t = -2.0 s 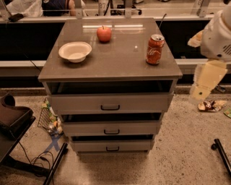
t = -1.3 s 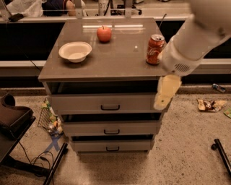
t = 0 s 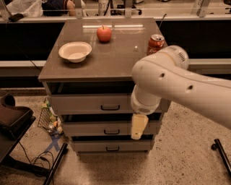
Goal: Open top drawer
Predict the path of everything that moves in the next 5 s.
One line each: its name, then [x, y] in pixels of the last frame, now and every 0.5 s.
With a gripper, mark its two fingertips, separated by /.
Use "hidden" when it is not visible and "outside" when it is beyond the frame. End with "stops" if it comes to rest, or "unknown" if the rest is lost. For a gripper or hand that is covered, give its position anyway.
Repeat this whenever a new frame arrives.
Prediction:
robot gripper with yellow fingers: [135, 138]/[139, 89] [121, 142]/[125, 95] [115, 143]/[117, 98] [110, 144]/[113, 100] [107, 141]/[110, 106] [105, 133]/[107, 111] [105, 125]/[106, 115] [105, 120]/[106, 116] stops

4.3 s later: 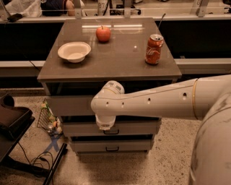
grey drawer with black handle: [109, 99] [109, 99] [109, 99] [109, 99] [110, 99] [110, 99] [110, 99] [110, 99] [110, 100] [110, 102] [110, 106]
robot gripper with yellow fingers: [105, 120]/[106, 116] [105, 120]/[106, 116] [105, 120]/[106, 116] [104, 135]/[106, 110] [104, 149]/[106, 104] [105, 148]/[107, 103] [109, 145]/[110, 99] [109, 142]/[110, 101] [110, 134]/[110, 107] [110, 127]/[110, 113] [110, 123]/[110, 120]

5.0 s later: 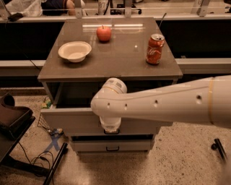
robot gripper with yellow fingers: [110, 123]/[110, 120] [110, 124]/[110, 121] [111, 129]/[111, 125] [111, 128]/[111, 124] [111, 128]/[111, 125] [115, 118]/[115, 114] [119, 107]/[119, 104] [120, 98]/[120, 95] [124, 97]/[124, 93] [130, 99]/[130, 95] [133, 105]/[133, 102]

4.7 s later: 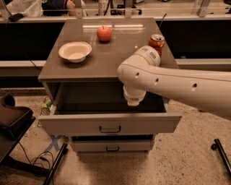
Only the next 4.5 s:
grey drawer with black handle: [110, 109] [110, 109] [110, 111] [110, 113] [110, 117] [110, 121] [110, 125] [110, 128] [110, 128] [110, 134]
robot gripper with yellow fingers: [132, 102]/[132, 98] [133, 107]/[133, 104] [135, 113]/[135, 109] [137, 119]/[137, 115] [138, 125]/[138, 121] [140, 133]/[140, 129] [142, 140]/[142, 136] [142, 142]/[142, 138] [141, 142]/[141, 138] [140, 159]/[143, 123]

